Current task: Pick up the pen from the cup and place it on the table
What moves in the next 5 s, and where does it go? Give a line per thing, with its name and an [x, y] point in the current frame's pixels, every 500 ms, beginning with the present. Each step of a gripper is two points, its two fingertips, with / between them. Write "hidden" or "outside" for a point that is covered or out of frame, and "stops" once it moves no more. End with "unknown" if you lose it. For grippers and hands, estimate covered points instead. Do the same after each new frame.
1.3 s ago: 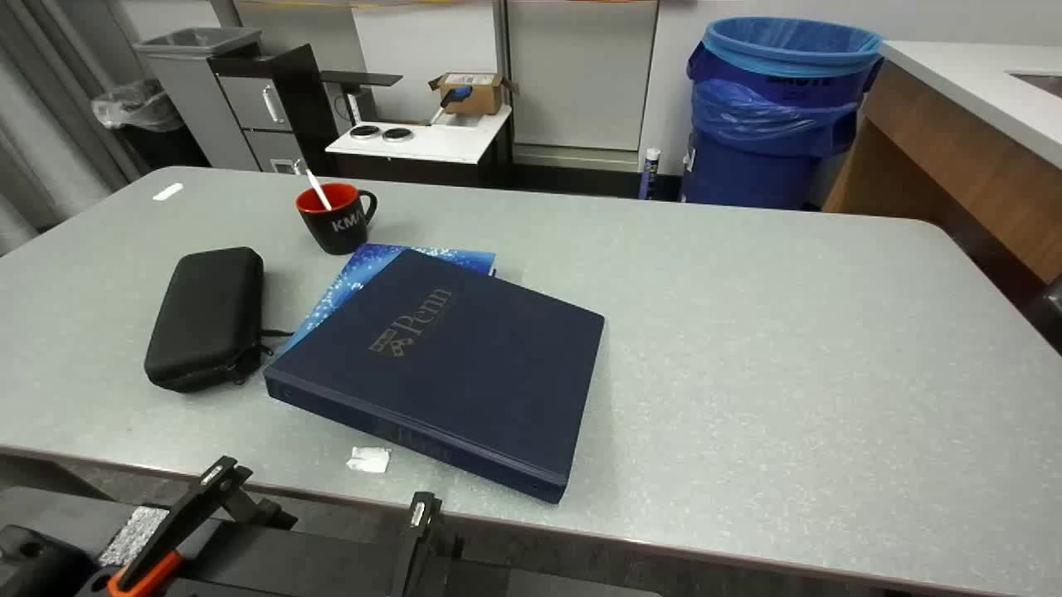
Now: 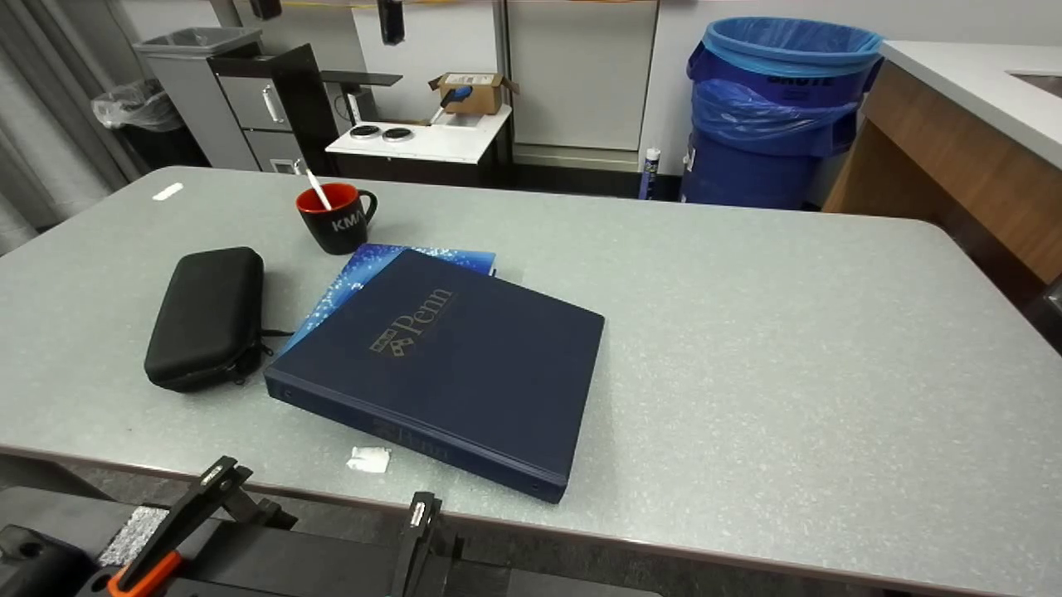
gripper: [395, 38]/[280, 17] [396, 81]/[291, 67] [376, 111]/[296, 107] [359, 101]/[283, 95] [363, 128]/[294, 126] [355, 143]/[291, 151] [356, 144]/[293, 152] [342, 154]/[280, 166] [340, 162]/[282, 178] [336, 169]/[294, 182] [319, 178]/[311, 181]

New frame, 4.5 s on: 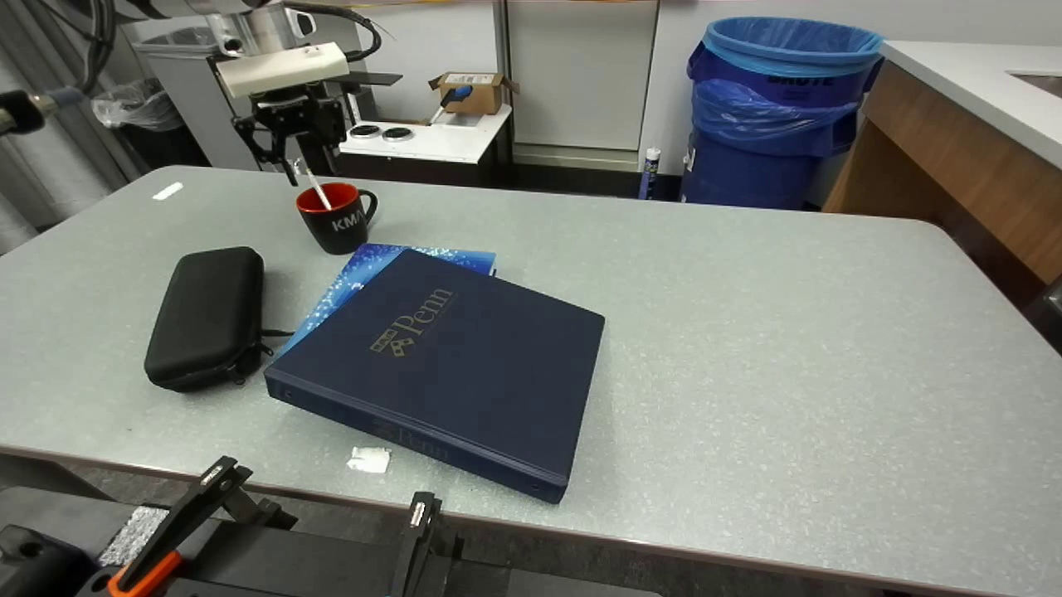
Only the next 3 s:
white pen: [327, 206] [328, 206] [324, 194] [331, 147] [413, 194] [435, 213] [436, 222]
gripper: [335, 171]/[295, 182] [318, 178]/[312, 180] [313, 162]/[307, 164] [315, 108]/[308, 110] [407, 168]/[401, 170] [432, 188]/[426, 190] [435, 192]/[419, 198]

